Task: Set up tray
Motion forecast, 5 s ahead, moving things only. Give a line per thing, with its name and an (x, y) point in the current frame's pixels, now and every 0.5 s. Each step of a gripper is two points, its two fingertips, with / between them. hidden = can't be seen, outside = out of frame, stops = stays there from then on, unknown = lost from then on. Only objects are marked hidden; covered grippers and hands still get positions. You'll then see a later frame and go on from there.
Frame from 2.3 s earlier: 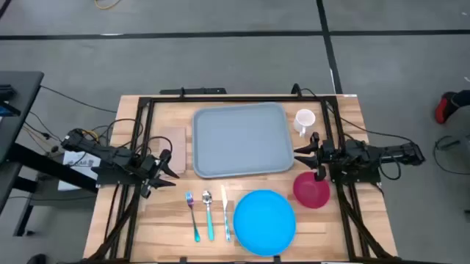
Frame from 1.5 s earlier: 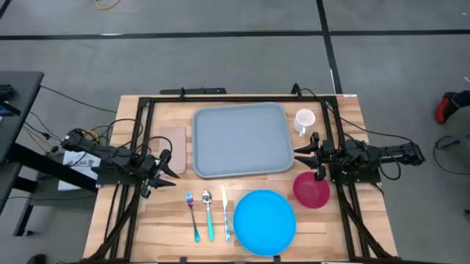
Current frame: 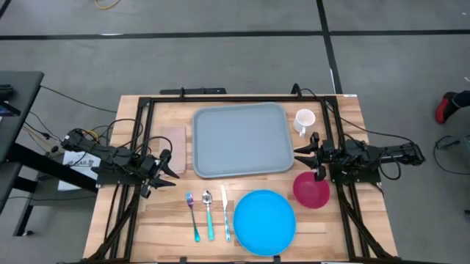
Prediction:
white mug: (304, 122) (304, 122) (304, 122) (304, 122) hidden (304, 122) (304, 122) (302, 121) (289, 115) (279, 114) (275, 115)
robot's right gripper: (294, 157)/(294, 152) (294, 154)/(294, 149) (299, 137)/(297, 138) (301, 116)/(304, 114) (296, 122)/(301, 120) (293, 118)/(298, 116) (295, 120)/(300, 118) (293, 126)/(297, 124) (292, 122)/(292, 122) (270, 116)/(270, 116) (265, 119)/(265, 119)

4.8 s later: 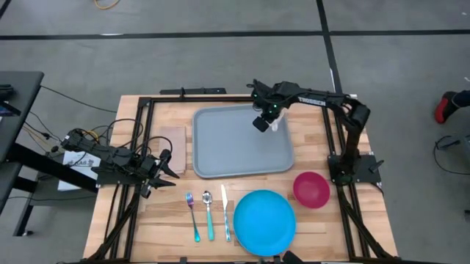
blue plate: (264, 222) (264, 222) (264, 222) (264, 222) (264, 222) (264, 222) (264, 222) (264, 222) (265, 222) (262, 217) (248, 197)
robot's right gripper: (266, 120)/(266, 120) (268, 115)/(268, 115) (266, 116)/(267, 114) (264, 105)/(266, 103) (268, 133)/(269, 130) (278, 187)/(279, 175) (280, 200)/(281, 190) (273, 196)/(275, 188) (272, 198)/(273, 191) (271, 193)/(271, 192) (260, 186)/(260, 186)

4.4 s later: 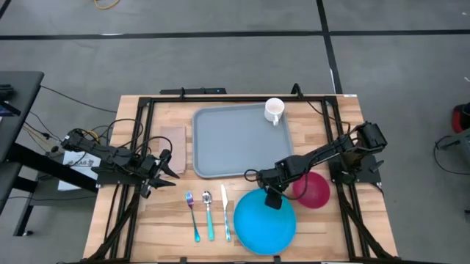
blue plate: (265, 221) (251, 201) (237, 181) (244, 153) (250, 152) (257, 148) (262, 145) stops
robot's right gripper: (271, 195)/(271, 192) (263, 189)/(263, 189) (255, 161)/(256, 161) (266, 141)/(266, 141) (271, 142)/(271, 142) (277, 134)/(277, 134) (280, 135)/(280, 135) (283, 136)/(285, 135) (283, 135)/(289, 134) (288, 157)/(293, 155) (303, 202)/(306, 196)

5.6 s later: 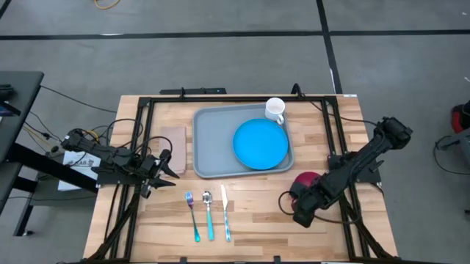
magenta bowl: (311, 190) (310, 188) (281, 161) (271, 149) (265, 141) (262, 136) stops
robot's left gripper: (178, 179)/(175, 185) (178, 179)/(175, 185) (178, 179)/(175, 185) (178, 179)/(175, 185) (178, 179)/(175, 185) (178, 179)/(175, 185) (178, 179)/(175, 185) (178, 169)/(175, 174) (174, 143)/(172, 145) (172, 138)/(170, 139) (174, 135)/(177, 136)
robot's right gripper: (302, 211)/(305, 204) (300, 204)/(301, 204) (273, 179)/(273, 179) (263, 151)/(263, 151) (255, 151)/(255, 151) (250, 149)/(252, 146) (229, 144)/(230, 135) (245, 153)/(243, 146) (263, 152)/(263, 145) (273, 153)/(274, 147) (278, 152)/(279, 146)

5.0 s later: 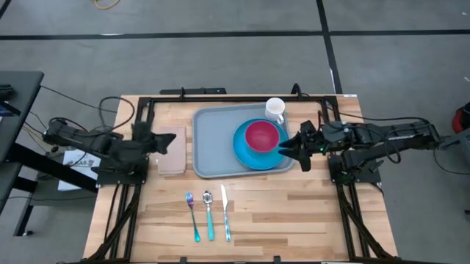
pink folded napkin: (172, 150) (172, 150) (172, 150) (172, 150) (172, 150) (173, 150) (175, 150) (183, 146) (195, 142) (201, 142) (204, 141)
robot's left gripper: (174, 135)/(177, 136) (175, 139)/(181, 139) (179, 132)/(184, 132) (181, 132)/(186, 132) (183, 134)/(187, 134) (184, 133)/(185, 133) (186, 130)/(186, 130) (195, 125)/(195, 125) (208, 122)/(208, 122) (218, 122)/(218, 122) (217, 118)/(217, 118)

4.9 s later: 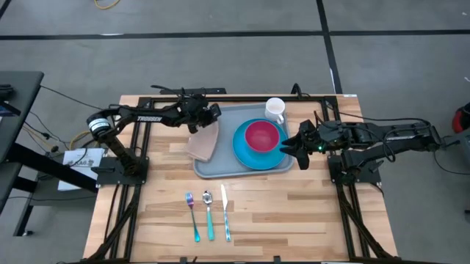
pink folded napkin: (203, 140) (208, 144) (213, 147) (214, 143) stops
robot's left gripper: (217, 119)/(217, 119) (219, 124)/(219, 124) (226, 128)/(226, 128) (223, 123)/(223, 123) (221, 123)/(222, 122) (224, 122)/(227, 119) (222, 110)/(226, 109) (194, 152)/(198, 151) (187, 205)/(192, 205) (190, 219)/(196, 219) (185, 214)/(192, 214)
robot's right gripper: (280, 149)/(281, 144) (280, 149)/(281, 144) (280, 149)/(281, 143) (280, 151)/(281, 145) (280, 152)/(281, 146) (280, 152)/(281, 146) (282, 156)/(283, 149) (292, 155)/(294, 149) (296, 154)/(298, 148) (303, 156)/(305, 150) (300, 161)/(302, 154)

